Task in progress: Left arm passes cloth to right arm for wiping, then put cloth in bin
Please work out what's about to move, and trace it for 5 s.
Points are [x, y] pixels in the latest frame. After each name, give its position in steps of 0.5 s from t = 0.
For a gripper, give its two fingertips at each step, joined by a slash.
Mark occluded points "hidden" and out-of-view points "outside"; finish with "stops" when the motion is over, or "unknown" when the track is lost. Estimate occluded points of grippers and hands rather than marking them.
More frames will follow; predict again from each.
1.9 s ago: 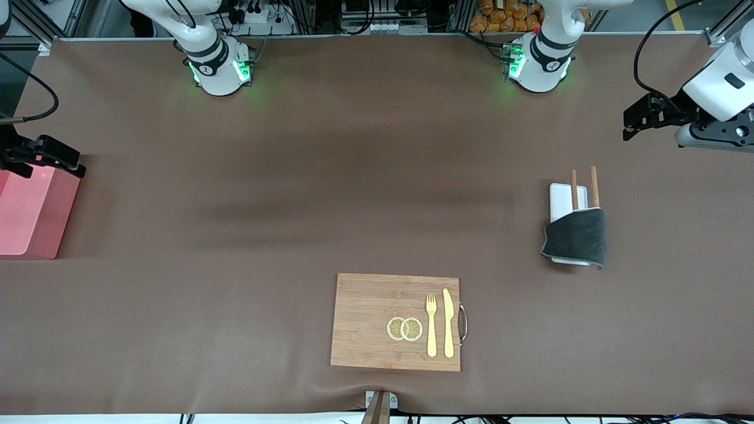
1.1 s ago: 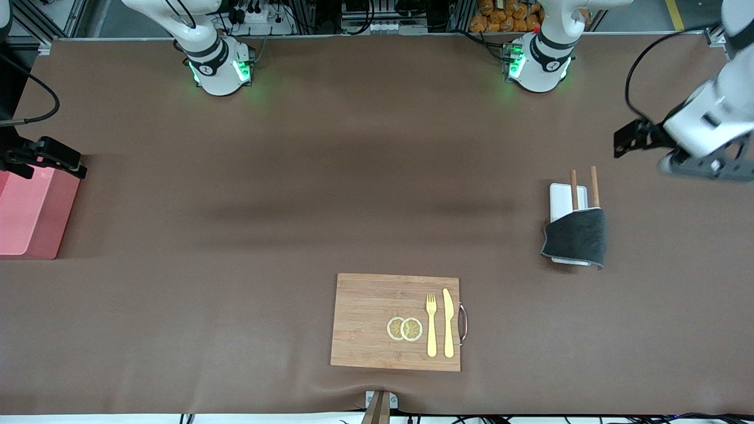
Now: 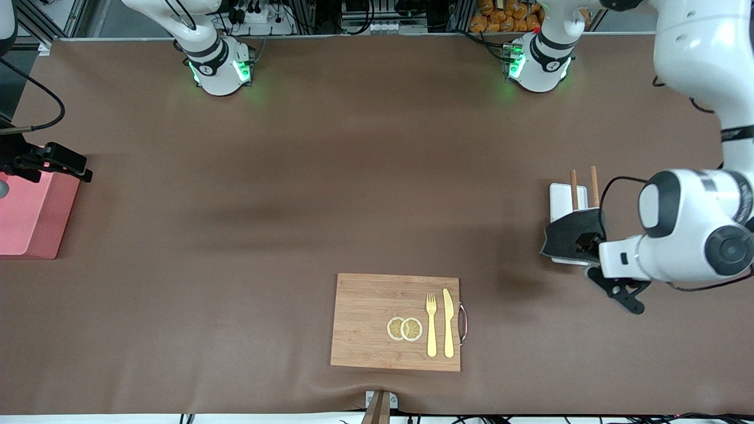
dark grey cloth: [575, 237] [575, 237] [575, 237] [575, 237] [575, 237] [575, 240] [574, 245] [548, 243] [456, 224] [360, 210] [314, 198]
robot's left gripper: [580, 249]/[610, 273] [572, 251]/[597, 280] [565, 250]/[587, 277] [567, 250]/[584, 268] [574, 246]/[584, 257] [578, 252]/[580, 253] [587, 255]/[588, 256] [569, 241]/[570, 241] [469, 219]/[470, 220] [369, 198]/[370, 199] [318, 183]/[320, 183]
robot's right gripper: [41, 178]/[88, 177] [42, 178]/[89, 177] [43, 178]/[89, 177] [45, 179]/[92, 179] [47, 180]/[93, 180] [47, 180]/[93, 180] [77, 173]/[111, 178] [142, 155]/[164, 177] [203, 157]/[219, 191] [255, 172]/[268, 210] [289, 180]/[303, 216]

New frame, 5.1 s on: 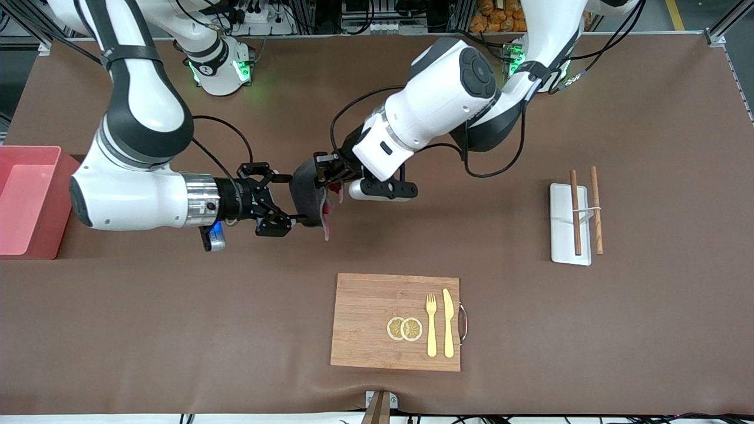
dark grey cloth: [310, 197] [325, 207] [312, 210] [297, 213] [282, 216] [240, 223] [194, 231] [153, 236] [129, 233] [162, 233] [227, 232]
robot's left gripper: [316, 183]/[317, 183] [312, 183]/[314, 183] [312, 184]/[314, 184] [312, 185]/[314, 185] [306, 188]/[313, 189] [336, 219]/[372, 220] [492, 259]/[526, 250] [572, 219]/[611, 212] [583, 180]/[626, 175] [599, 152]/[645, 150] [618, 147]/[666, 148]
robot's right gripper: [291, 180]/[304, 216] [307, 187]/[314, 204] [319, 191]/[320, 192] [282, 203]/[283, 203] [259, 206]/[260, 206] [251, 212]/[252, 212] [215, 232]/[215, 232] [110, 229]/[111, 229] [64, 225]/[64, 225] [147, 231]/[148, 231] [238, 223]/[239, 223]

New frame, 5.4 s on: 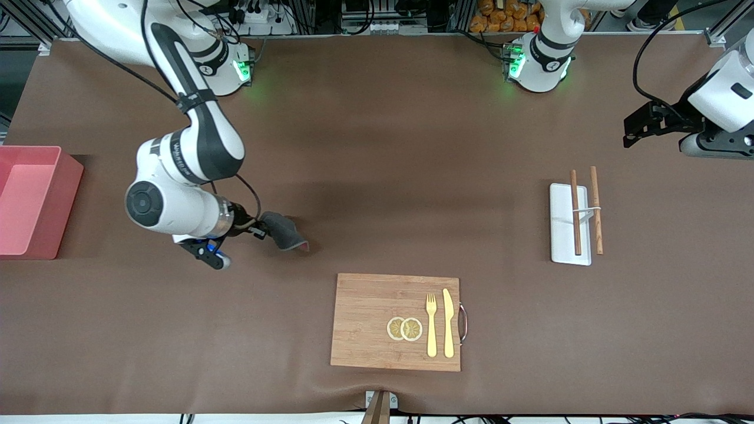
dark grey cloth: [283, 231] [184, 223] [86, 215] [12, 210] [14, 216] stops
robot's left gripper: [626, 144]/[677, 147] [633, 148]/[684, 150] [633, 157]/[684, 160] [633, 159]/[684, 162] [632, 161]/[683, 164] stops
robot's right gripper: [262, 225]/[262, 226] [176, 242]/[176, 243] [30, 232]/[31, 232] outside outside outside outside/[7, 230] [44, 262]/[83, 252] [78, 237]/[119, 237] [53, 187]/[98, 186] [43, 186]/[90, 186]

